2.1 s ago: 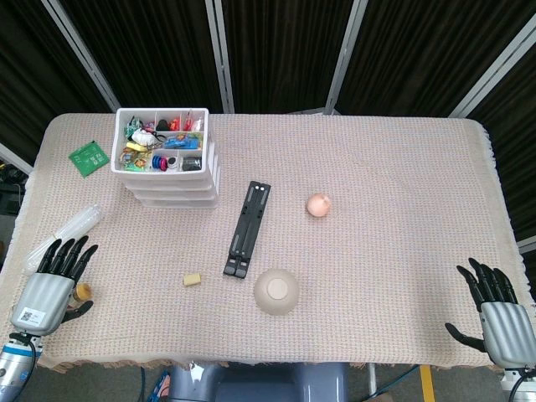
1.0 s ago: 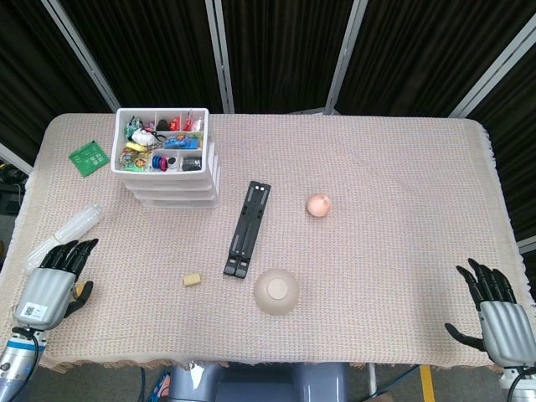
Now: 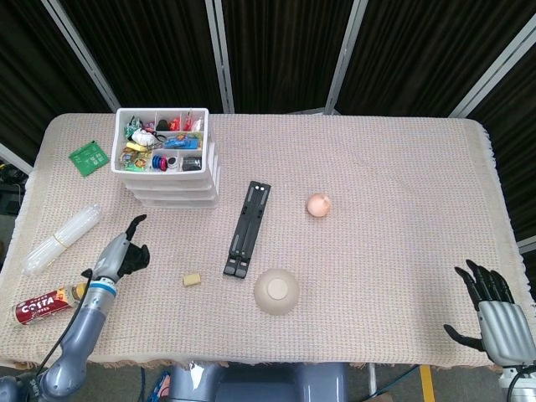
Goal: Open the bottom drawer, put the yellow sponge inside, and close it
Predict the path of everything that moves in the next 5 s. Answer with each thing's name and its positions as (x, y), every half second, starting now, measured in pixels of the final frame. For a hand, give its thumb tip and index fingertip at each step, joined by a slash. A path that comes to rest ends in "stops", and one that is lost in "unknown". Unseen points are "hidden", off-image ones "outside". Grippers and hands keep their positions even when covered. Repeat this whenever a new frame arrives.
clear plastic bottom drawer: (180, 185) (180, 185) (180, 185) (180, 185) (180, 185) (183, 185) (183, 190) (184, 203) stops
left robot hand: (145, 245)/(146, 216) (167, 237)/(165, 212) (178, 230)/(175, 210) (184, 227)/(180, 208) (189, 223)/(185, 206) (196, 220)/(195, 205) (197, 224)/(198, 209) (189, 240)/(198, 227) (182, 250)/(189, 228) (160, 238)/(167, 214) (158, 238)/(166, 226)

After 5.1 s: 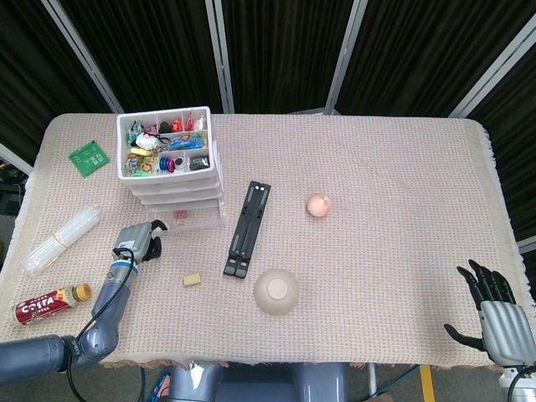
clear plastic bottom drawer: (185, 209) (187, 226) stops
left robot hand: (157, 238)/(166, 229) (158, 255)/(168, 250) (162, 267)/(171, 235) (167, 278)/(177, 246) (172, 286)/(182, 265) (180, 290)/(190, 266) (185, 289)/(194, 262) (187, 289)/(196, 262) stops

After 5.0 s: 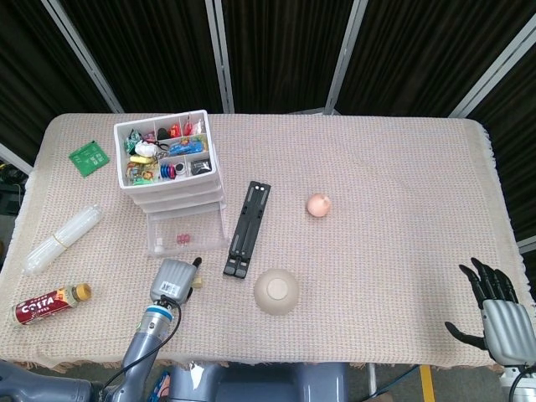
yellow sponge: (194, 282) (194, 282) (195, 276) (198, 242) (207, 217) (214, 215) (214, 215) (214, 215) (214, 215) (214, 214) (213, 209)
left robot hand: (191, 290)/(199, 260) (192, 290)/(199, 267) (193, 280)/(198, 269) (193, 250)/(198, 234) (192, 241)/(201, 214) (189, 260)/(199, 248) (197, 275)/(205, 260) (194, 278)/(202, 266) (192, 275)/(200, 263) (193, 277)/(202, 266) (193, 273)/(201, 262)

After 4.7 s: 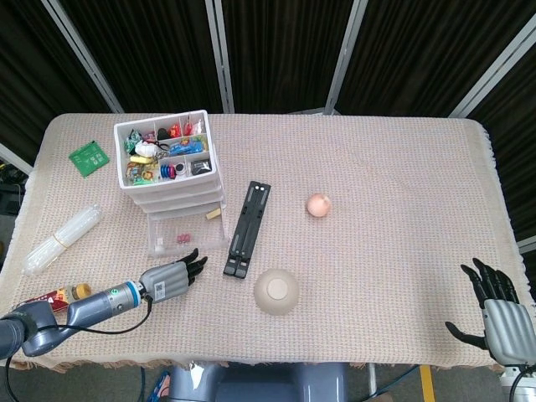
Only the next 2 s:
clear plastic bottom drawer: (187, 228) (185, 220) (184, 209) (184, 203) (183, 192)
left robot hand: (194, 279)/(203, 267) (192, 269)/(199, 258) (187, 257)/(193, 245) (184, 248)/(190, 236) (178, 236)/(182, 224)

